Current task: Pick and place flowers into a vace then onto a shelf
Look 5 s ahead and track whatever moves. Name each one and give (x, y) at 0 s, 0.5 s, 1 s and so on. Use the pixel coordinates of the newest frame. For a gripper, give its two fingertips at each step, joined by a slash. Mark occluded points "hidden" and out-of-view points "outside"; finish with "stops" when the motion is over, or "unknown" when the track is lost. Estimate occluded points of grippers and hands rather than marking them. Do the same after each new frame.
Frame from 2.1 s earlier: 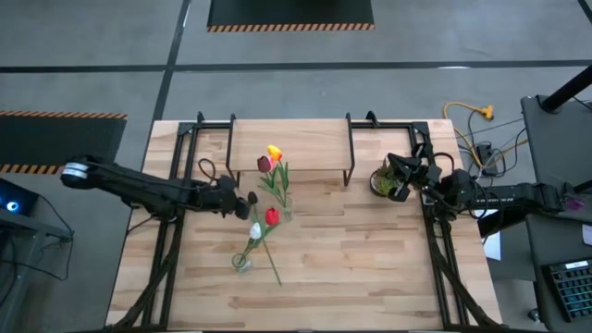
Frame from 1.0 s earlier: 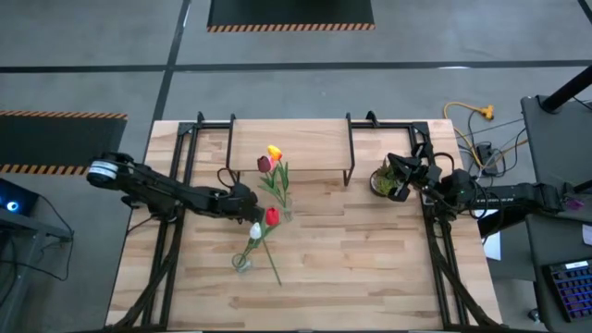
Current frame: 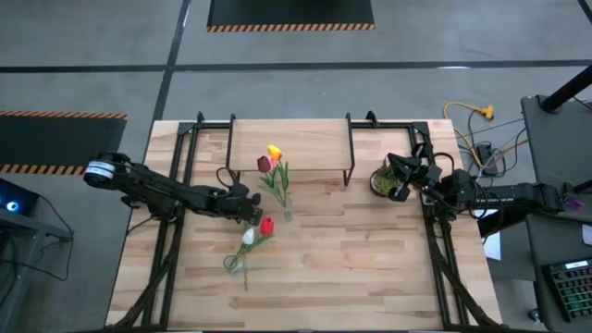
black tulip: (250, 234) (249, 234) (250, 227) (249, 216) (249, 207) (249, 202) (249, 201) (249, 194) (243, 181) (222, 164) (203, 149)
robot's left gripper: (256, 209)/(256, 209) (259, 206)/(259, 206) (260, 198)/(260, 198) (255, 190)/(255, 190) (256, 185)/(256, 185) (253, 183)/(253, 183) (252, 181)/(252, 181) (249, 174)/(249, 174) (235, 162)/(235, 162) (210, 152)/(210, 152) (200, 140)/(200, 140)

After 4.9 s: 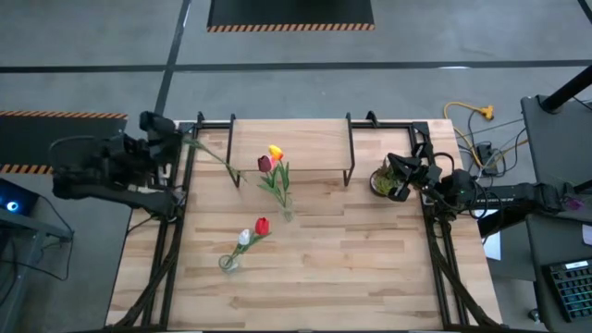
black tulip: (205, 150) (192, 148) (210, 187) (228, 229) (227, 233) (235, 238) (237, 240) (238, 241) stops
robot's left gripper: (196, 140)/(196, 140) (205, 141)/(205, 141) (226, 179)/(226, 179) (229, 219)/(229, 219) (227, 222)/(227, 222) (235, 230)/(235, 230) (238, 233)/(238, 233) (239, 232)/(239, 232) (240, 236)/(240, 236) (237, 230)/(239, 237) (232, 238)/(232, 251)

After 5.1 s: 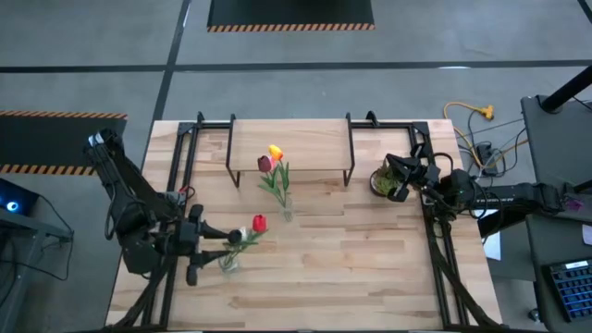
robot's left gripper: (230, 237)/(230, 250) (225, 228)/(224, 240) (214, 199)/(215, 211) (205, 184)/(203, 197) (214, 198)/(212, 209) (220, 210)/(217, 222) stops
robot's right gripper: (387, 155)/(387, 155) (387, 155)/(387, 155) (387, 155)/(387, 155) (387, 155)/(387, 155) (387, 155)/(387, 155) (378, 161)/(378, 161) (353, 181)/(355, 170) (333, 211)/(331, 195) (303, 216)/(302, 201) (285, 215)/(285, 200) (276, 214)/(277, 199)

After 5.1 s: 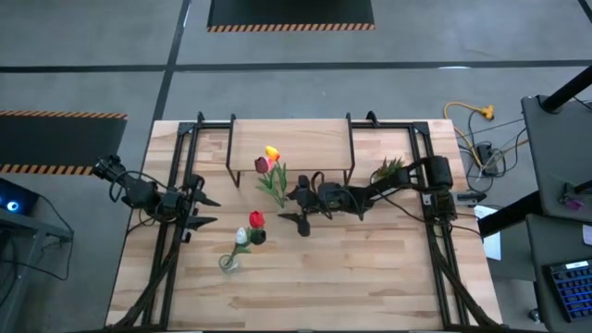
glass vase with purple, pink and yellow tulips: (284, 207) (284, 207) (287, 206) (301, 191) (320, 156) (322, 144) (325, 135) stops
robot's right gripper: (276, 214)/(277, 200) (278, 211)/(278, 200) (279, 210)/(279, 199) (293, 196)/(293, 184) (313, 150)/(317, 139) (317, 130)/(322, 120) (317, 130)/(323, 120) (317, 132)/(325, 117) (336, 141)/(344, 123) (366, 182)/(365, 165) (378, 188)/(378, 171)

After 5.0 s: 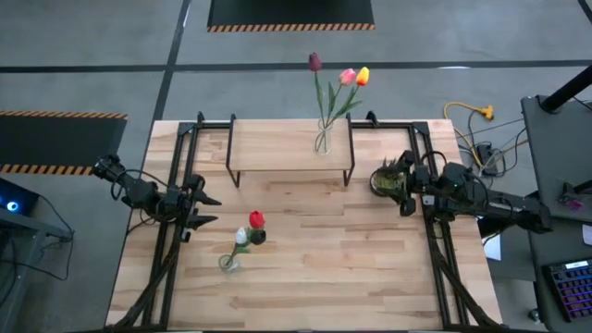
robot's left gripper: (221, 207)/(218, 219) (230, 210)/(225, 229) (226, 227)/(225, 243) (213, 246)/(214, 261) (208, 252)/(210, 266) (207, 254)/(209, 269) (214, 258)/(217, 275) (224, 257)/(227, 276) (230, 253)/(234, 272) (233, 249)/(238, 268) (233, 251)/(236, 265)

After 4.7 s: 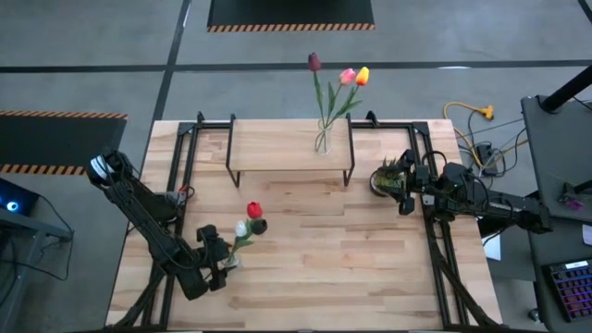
black tulip: (247, 238) (252, 239) (263, 232) (264, 218) (268, 196) (273, 172) (278, 148) (267, 130) (266, 128) (265, 124) (278, 115)
glass vase with red and white tulips: (230, 259) (229, 256) (228, 249) (232, 237) (240, 210) (249, 181) (257, 151) (255, 142) stops
robot's left gripper: (233, 249)/(237, 267) (234, 253)/(236, 263) (235, 247)/(236, 255) (238, 234)/(240, 242) (242, 213)/(246, 220) (254, 175)/(258, 183) (257, 141)/(262, 147) (256, 129)/(261, 134) stops

